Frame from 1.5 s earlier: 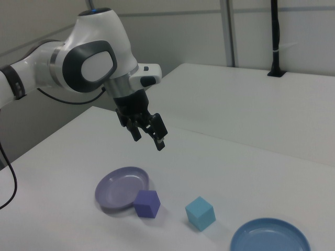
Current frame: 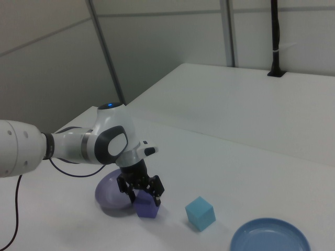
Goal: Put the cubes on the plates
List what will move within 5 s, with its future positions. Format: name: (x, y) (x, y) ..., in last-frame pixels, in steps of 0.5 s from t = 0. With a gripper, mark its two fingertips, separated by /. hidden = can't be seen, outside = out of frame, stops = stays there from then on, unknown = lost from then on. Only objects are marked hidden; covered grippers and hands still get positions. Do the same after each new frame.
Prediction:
purple cube: (147, 204) (150, 201) (145, 196) (134, 188) (129, 185) stops
light blue cube: (200, 213) (200, 213) (200, 213) (200, 213) (200, 213) (200, 213) (199, 213) (211, 219) (232, 230) (249, 240) (259, 246)
gripper: (158, 204)/(135, 202) (159, 207)/(141, 204) (150, 186)/(137, 185) (130, 182)/(118, 181) (133, 170)/(113, 169) (178, 191)/(160, 182) (205, 215)/(188, 202) (207, 219)/(194, 209) (237, 225)/(221, 219) outside/(254, 249) (277, 235)/(245, 222)

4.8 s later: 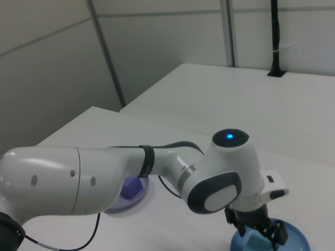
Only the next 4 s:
gripper: (275, 249)/(246, 237) (245, 197)/(214, 186) (171, 159)/(152, 148) (158, 157)/(139, 148) (162, 155)/(142, 146) (156, 156)/(137, 145) (153, 162)/(131, 152) stops

